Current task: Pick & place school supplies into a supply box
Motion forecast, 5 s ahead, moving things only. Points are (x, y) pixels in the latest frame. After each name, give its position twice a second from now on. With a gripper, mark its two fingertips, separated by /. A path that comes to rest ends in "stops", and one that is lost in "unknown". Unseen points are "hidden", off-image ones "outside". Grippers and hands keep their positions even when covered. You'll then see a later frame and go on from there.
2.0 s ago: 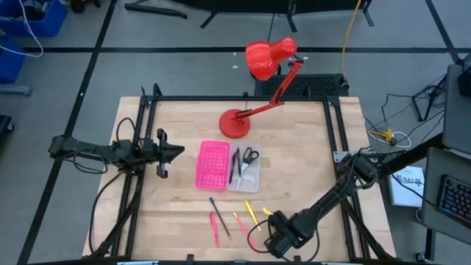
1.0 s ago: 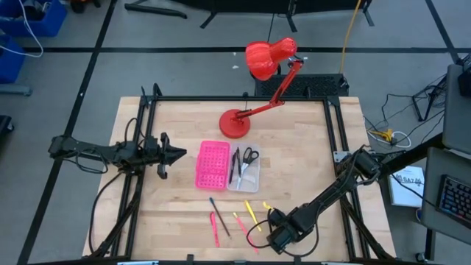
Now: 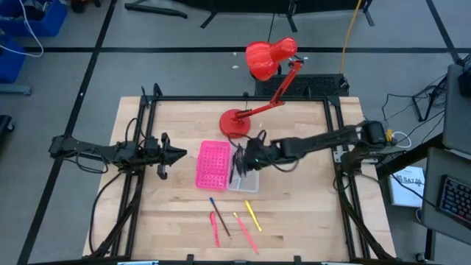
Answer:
robot's left gripper: (187, 151)/(187, 153) (187, 152)/(187, 154) (187, 152)/(187, 154) (187, 152)/(187, 154) (188, 154)/(188, 156) (187, 152)/(187, 153) (187, 147)/(187, 149) (187, 145)/(187, 147) (195, 156)/(195, 158) (228, 198)/(227, 200) (230, 228)/(229, 229)
robot's right gripper: (241, 164)/(242, 164) (240, 168)/(241, 168) (242, 166)/(243, 166) (238, 167)/(243, 166) (261, 141)/(263, 135) (280, 151)/(280, 151) (289, 157)/(289, 157) (295, 159)/(295, 159) stops

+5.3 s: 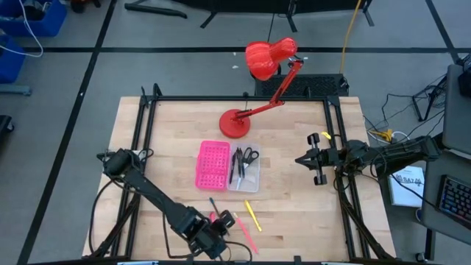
pink pen: (214, 230) (214, 230) hidden hidden hidden hidden (215, 212) (245, 191) (249, 168) (245, 165) (244, 167)
robot's left gripper: (226, 234)/(222, 239) (222, 232)/(214, 236) (223, 235)/(215, 239) (219, 232)/(211, 235) (217, 232)/(209, 235) (210, 233)/(209, 233) (209, 224)/(207, 224) (229, 197)/(229, 197) (238, 182)/(238, 182) (215, 190)/(215, 190) (227, 173)/(227, 174)
robot's right gripper: (296, 159)/(296, 159) (295, 159)/(295, 159) (295, 159)/(295, 159) (294, 160)/(294, 160) (294, 160)/(294, 160) (294, 160)/(294, 160) (293, 161)/(293, 161) (291, 161)/(291, 161) (290, 157)/(290, 157) (289, 155)/(289, 155) (289, 151)/(289, 151)

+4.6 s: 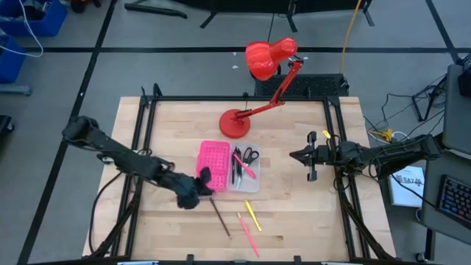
robot's left gripper: (214, 193)/(214, 193) (235, 168)/(235, 168) (248, 170)/(243, 175) (248, 165)/(239, 171) (245, 165)/(240, 168) (243, 164)/(241, 166) (242, 163)/(242, 163) (258, 170)/(255, 173) (258, 164)/(255, 168) (262, 162)/(259, 166) (252, 169)/(248, 173)

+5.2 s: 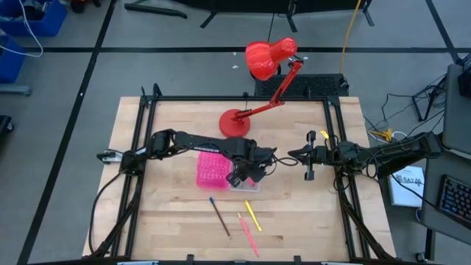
robot's left gripper: (252, 170)/(246, 175) (250, 168)/(243, 174) (247, 167)/(242, 171) (245, 168)/(244, 169) (244, 166)/(244, 167) (248, 161)/(248, 161) (263, 164)/(263, 164) (225, 144)/(225, 144) (200, 146)/(200, 146) (196, 143)/(196, 144) (197, 145)/(197, 147)
robot's right gripper: (288, 152)/(288, 152) (288, 152)/(288, 152) (287, 153)/(287, 153) (287, 153)/(287, 153) (287, 153)/(287, 153) (287, 154)/(287, 154) (287, 153)/(287, 153) (287, 157)/(287, 157) (276, 157)/(276, 157) (255, 162)/(255, 162) (242, 175)/(241, 163)

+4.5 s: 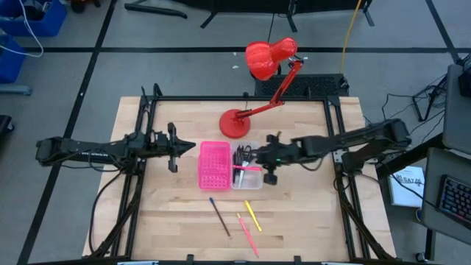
robot's right gripper: (255, 162)/(255, 162) (242, 175)/(241, 163) (238, 170)/(238, 159) (239, 170)/(239, 161) (244, 172)/(244, 163) (242, 168)/(242, 167) (243, 167)/(243, 166) (241, 174)/(240, 173) stops

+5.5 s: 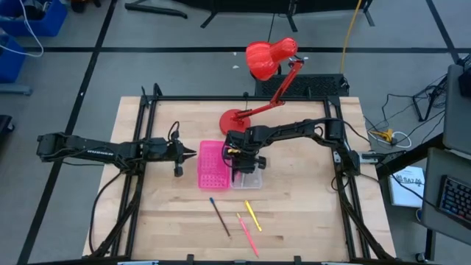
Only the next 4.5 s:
robot's right gripper: (240, 169)/(237, 168) (242, 163)/(236, 159) (248, 164)/(248, 164) (255, 153)/(255, 153) (255, 152)/(255, 152) (253, 155)/(253, 155) (244, 161)/(244, 161) (266, 165)/(266, 165) (279, 171)/(279, 171) (289, 167)/(289, 167)

